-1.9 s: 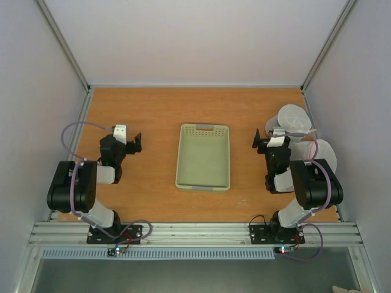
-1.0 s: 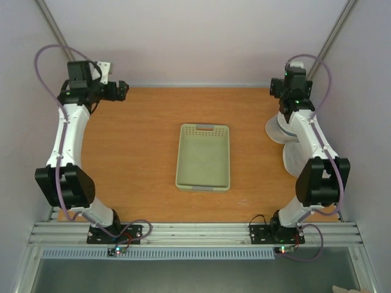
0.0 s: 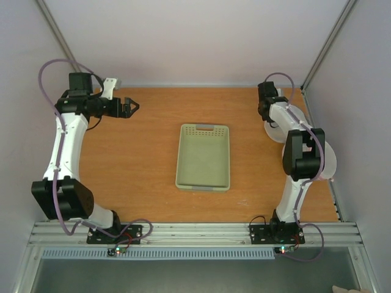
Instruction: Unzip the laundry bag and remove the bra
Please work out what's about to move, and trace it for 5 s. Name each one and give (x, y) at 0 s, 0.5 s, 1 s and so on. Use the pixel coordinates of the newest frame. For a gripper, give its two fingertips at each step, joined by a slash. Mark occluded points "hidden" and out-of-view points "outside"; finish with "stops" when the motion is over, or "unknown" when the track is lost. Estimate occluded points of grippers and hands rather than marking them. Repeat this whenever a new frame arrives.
white mesh laundry bag with grey zipper: (287, 123) (235, 120) (190, 130) (178, 139) (175, 137) (167, 132) (150, 118) (150, 121) (153, 126) (156, 132) (169, 124)
robot's left gripper: (119, 104)/(138, 107) (124, 104)/(141, 105) (131, 102)/(143, 106) (152, 113)/(162, 109) (153, 121)/(164, 114) (165, 121)/(165, 120) (155, 115)/(155, 115) (145, 133)/(145, 133) (150, 148)/(150, 148) (152, 153)/(152, 153) (143, 130)/(155, 158)
robot's right gripper: (286, 109)/(286, 109) (263, 67)/(263, 66) (201, 107)/(201, 107) (180, 119)/(181, 119) (175, 118)/(175, 118) (169, 120)/(169, 120) (177, 110)/(198, 85) (186, 123)/(201, 102) (186, 145)/(190, 121) (180, 137)/(180, 132) (185, 127)/(185, 126)

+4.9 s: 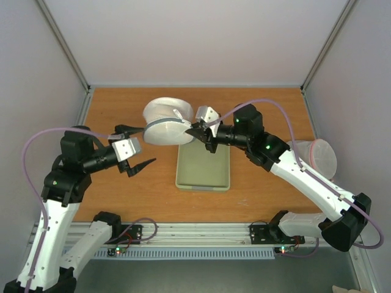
white mesh laundry bag with grey zipper: (169, 121) (173, 138) (169, 150) (163, 149) (162, 150) (161, 149) (174, 138) (184, 133) (176, 145) stops
robot's left gripper: (144, 131)/(155, 159) (148, 144)/(155, 164) (153, 150)/(157, 166) (155, 164)/(155, 164) (156, 167)/(156, 167) (156, 168)/(156, 168) (151, 148)/(157, 165) (148, 142)/(155, 152) (148, 139)/(154, 148) (149, 135)/(155, 145) (150, 136)/(152, 140)
robot's right gripper: (183, 128)/(184, 127) (181, 148)/(181, 147) (172, 158)/(172, 157) (169, 163)/(172, 149) (167, 160)/(170, 146) (169, 161)/(171, 149) (172, 147)/(172, 146) (168, 138)/(169, 137) (157, 143)/(158, 143) (155, 143)/(156, 143) (154, 143)/(155, 142)

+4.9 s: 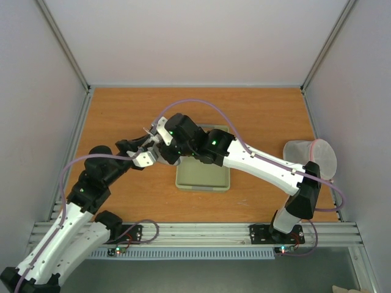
white mesh laundry bag with grey zipper: (175, 145) (173, 141) (176, 137) (182, 134) (180, 137) (176, 147) (175, 157) (176, 163) (175, 162) (175, 155) (180, 144)
light green plastic basket: (203, 157) (203, 157) (203, 157) (203, 157) (203, 157) (203, 157) (202, 158) (201, 160) (200, 160) (196, 159) (192, 158)
robot's left gripper: (149, 136)/(152, 141) (149, 138)/(149, 138) (149, 147)/(149, 147) (156, 152)/(156, 152) (158, 152)/(158, 152) (154, 153)/(154, 153) (154, 155)/(154, 155) (156, 156)/(156, 156) (156, 156)/(156, 156) (157, 155)/(157, 155) (153, 145)/(153, 145)
robot's right gripper: (154, 143)/(155, 142) (155, 143)/(156, 142) (171, 145)/(171, 144) (191, 137)/(191, 136) (185, 141)/(186, 139) (181, 156)/(187, 142) (158, 156)/(165, 127) (150, 166)/(164, 148) (158, 162)/(167, 154) (162, 154)/(162, 154) (187, 143)/(187, 143)

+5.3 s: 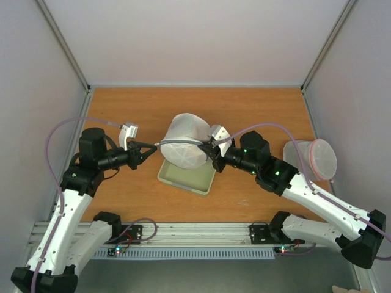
white mesh laundry bag with grey zipper: (186, 141) (163, 159) (171, 163) (163, 161) (172, 148) (172, 147) (165, 156) (168, 145) (159, 153) (158, 155) (174, 142)
robot's left gripper: (155, 147)/(155, 147) (155, 147)/(155, 147) (156, 147)/(156, 147) (157, 148)/(157, 148) (155, 146)/(155, 146) (153, 142)/(153, 142) stops
robot's right gripper: (197, 142)/(197, 141) (181, 152)/(191, 136) (159, 153)/(168, 131) (153, 154)/(162, 142) (160, 145)/(160, 144) (192, 135)/(192, 134) (185, 144)/(190, 135) (162, 154)/(169, 129) (153, 151)/(158, 125) (155, 144)/(156, 139) (175, 139)/(175, 139)

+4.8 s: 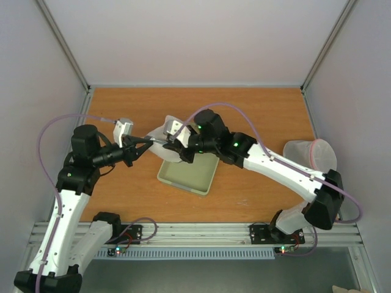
white mesh laundry bag with grey zipper: (172, 140) (177, 146) (192, 132) (191, 129) (186, 128) (186, 124) (185, 125) (185, 126) (183, 127) (183, 128) (175, 129)
robot's left gripper: (151, 142)/(151, 142) (153, 144)/(153, 144) (140, 136)/(153, 144) (151, 132)/(165, 153) (171, 135)/(177, 151) (170, 130)/(176, 143) (169, 133)/(172, 139) (169, 134)/(175, 147) (168, 129)/(178, 147) (165, 129)/(174, 142) (160, 132)/(168, 141)
robot's right gripper: (162, 142)/(162, 142) (184, 139)/(184, 139) (187, 123)/(187, 123) (183, 113)/(183, 113) (178, 113)/(178, 113) (178, 110)/(178, 110) (179, 109)/(179, 109) (177, 112)/(177, 112) (173, 114)/(173, 114) (169, 118)/(169, 118) (157, 123)/(157, 123)

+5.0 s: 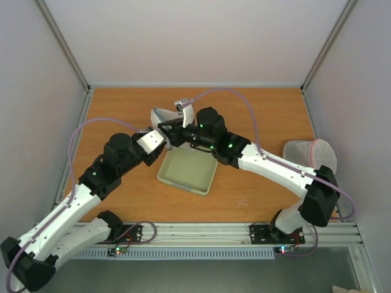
white mesh laundry bag with grey zipper: (174, 129) (154, 150) (166, 155) (171, 156) (159, 160) (168, 158) stops
light green plastic basket: (192, 158) (195, 159) (210, 160) (224, 158) stops
robot's left gripper: (158, 132)/(167, 142) (123, 141)/(137, 146) (130, 151)/(144, 155) (144, 154)/(159, 161) (140, 150)/(156, 161) (141, 153)/(157, 165) (155, 156)/(163, 173) (159, 163)/(161, 171) (159, 161)/(162, 169) (160, 161)/(163, 173) (159, 160)/(161, 166)
robot's right gripper: (156, 123)/(156, 123) (131, 134)/(132, 134) (151, 145)/(151, 145) (156, 145)/(156, 145) (152, 151)/(152, 151) (157, 137)/(166, 137) stops

